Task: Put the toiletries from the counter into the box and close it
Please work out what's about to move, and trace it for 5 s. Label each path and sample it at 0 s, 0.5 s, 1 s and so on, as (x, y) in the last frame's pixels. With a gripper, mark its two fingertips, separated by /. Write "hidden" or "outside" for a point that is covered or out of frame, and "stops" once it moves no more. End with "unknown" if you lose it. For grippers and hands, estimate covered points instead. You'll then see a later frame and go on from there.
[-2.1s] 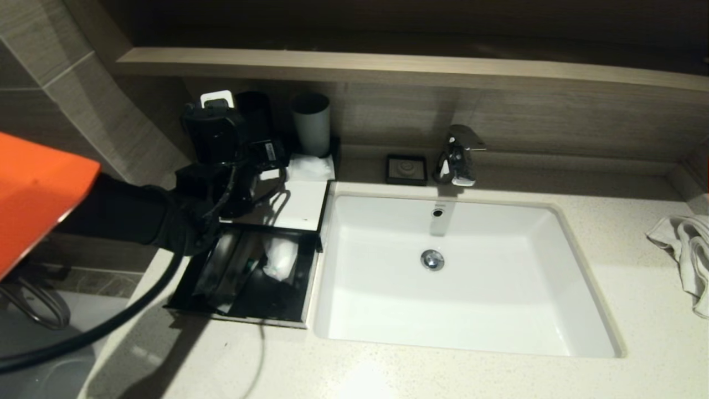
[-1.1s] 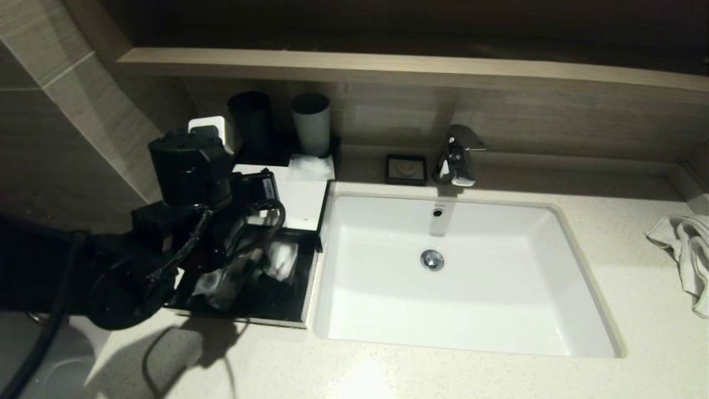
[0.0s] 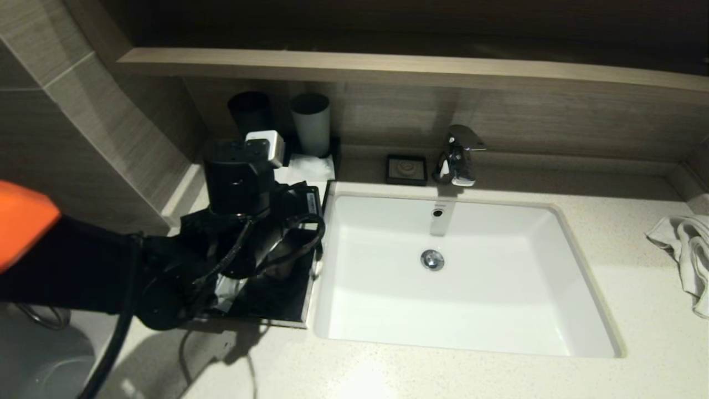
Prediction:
white plastic toiletry packet: (310, 168) (310, 168) (310, 168) (310, 168) (310, 168) (310, 168) (314, 167) (314, 166) (308, 161) (297, 162) (281, 196)
robot's left gripper: (302, 183)/(304, 183) (302, 180)/(314, 179) (289, 175)/(328, 174) (290, 174)/(337, 171) (290, 170)/(340, 167) (290, 170)/(340, 167) (292, 171)/(342, 168) (302, 169)/(330, 168) (311, 164)/(313, 164) (299, 164)/(300, 164) (277, 201)/(279, 201)

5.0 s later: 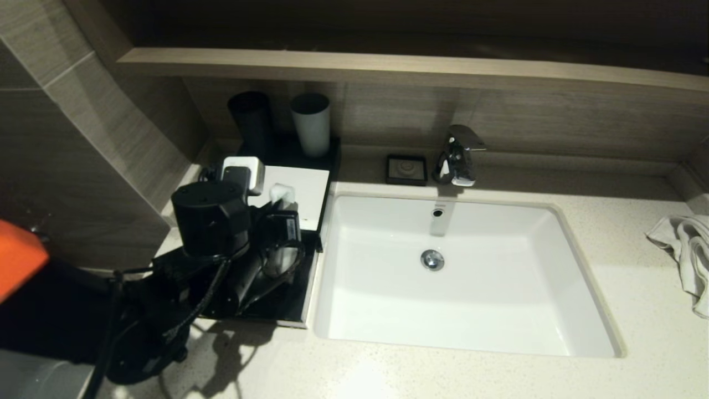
white plastic toiletry packet: (281, 196) (280, 233) (277, 257) (280, 263) (286, 269) stops
robot's left gripper: (277, 201)/(279, 201) (273, 238)/(275, 239) (268, 266)/(269, 266) (271, 275)/(275, 276) (256, 269)/(297, 276) (236, 246)/(295, 253) (254, 251)/(287, 257) (291, 271)/(292, 272) (293, 287)/(295, 288) (300, 283)/(301, 283) (298, 276)/(299, 276)

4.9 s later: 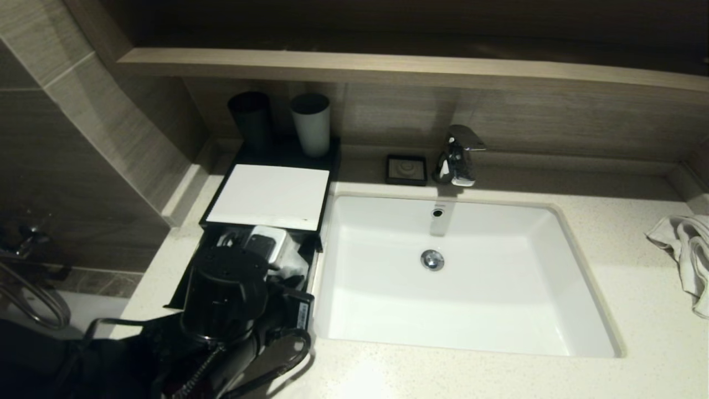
robot's left gripper: (299, 278)/(300, 279) (285, 275)/(287, 275) (276, 278)/(277, 278) (268, 255)/(269, 255) (269, 255)/(271, 255) (278, 273)/(279, 274) (277, 285)/(279, 285) (280, 283)/(281, 283) (277, 271)/(278, 271) (252, 287)/(254, 287) (233, 320)/(235, 321)

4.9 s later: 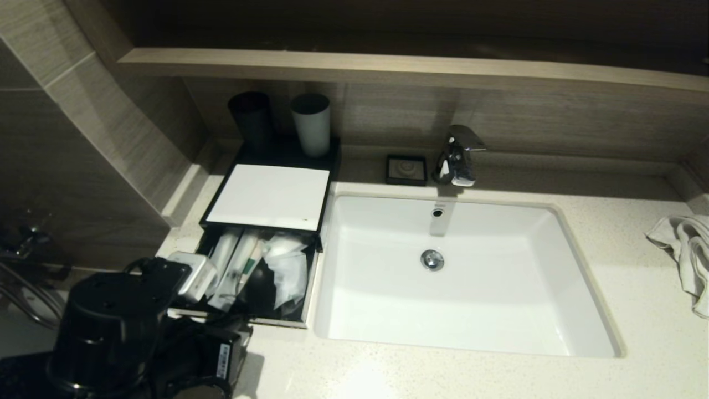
white plastic toiletry packet: (287, 277) (287, 277) (287, 277) (287, 277) (287, 277) (287, 277) (287, 277) (287, 277) (288, 274) (289, 270) (291, 260)
black box drawer: (248, 275) (248, 275) (248, 275) (248, 275) (248, 275) (248, 275) (248, 275) (248, 275) (249, 272) (250, 268) (254, 258)
robot's left gripper: (236, 316)/(237, 317) (216, 345)/(218, 346) (220, 351)/(221, 351) (224, 337)/(226, 338) (226, 334)/(228, 335) (226, 332)/(228, 332) (232, 329)/(234, 330) (232, 331)/(234, 331) (230, 327)/(231, 328) (233, 314)/(234, 315) (239, 299)/(240, 300)

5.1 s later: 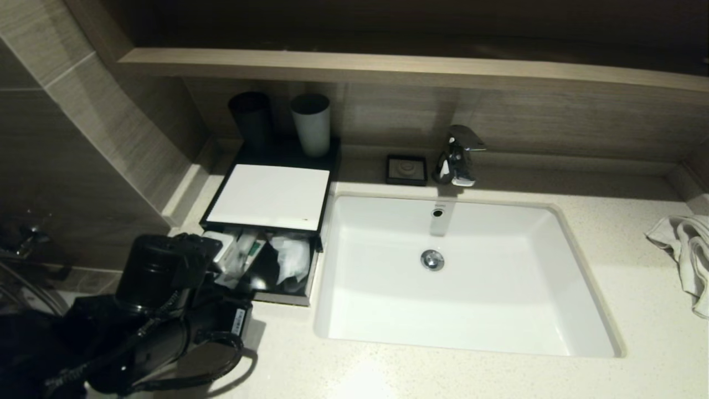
white plastic toiletry packet: (291, 258) (293, 248) (295, 239) (296, 232) hidden hidden hidden hidden hidden hidden hidden
black box drawer: (255, 256) (258, 246) (261, 237) (264, 228) (266, 221) (268, 216) stops
robot's left gripper: (240, 297)/(242, 297) (248, 286)/(250, 286) (252, 274)/(254, 274) (257, 262)/(259, 263) (258, 254)/(260, 254) (261, 246)/(262, 247) (264, 239)/(265, 239) (264, 237)/(265, 237) (250, 247)/(252, 248) (237, 246)/(239, 247) (214, 249)/(215, 249)

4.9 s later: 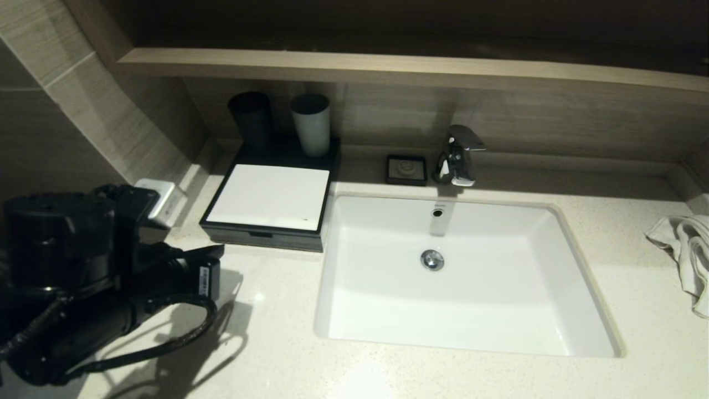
robot's left gripper: (217, 247)/(218, 248) (190, 259)/(192, 259) (176, 270)/(178, 270) (172, 282)/(173, 282) (163, 289)/(165, 289) (150, 289)/(152, 289) (127, 298)/(129, 298) (108, 316)/(110, 317) (86, 330)/(88, 331) (70, 365)/(72, 365) (43, 355)/(46, 356)

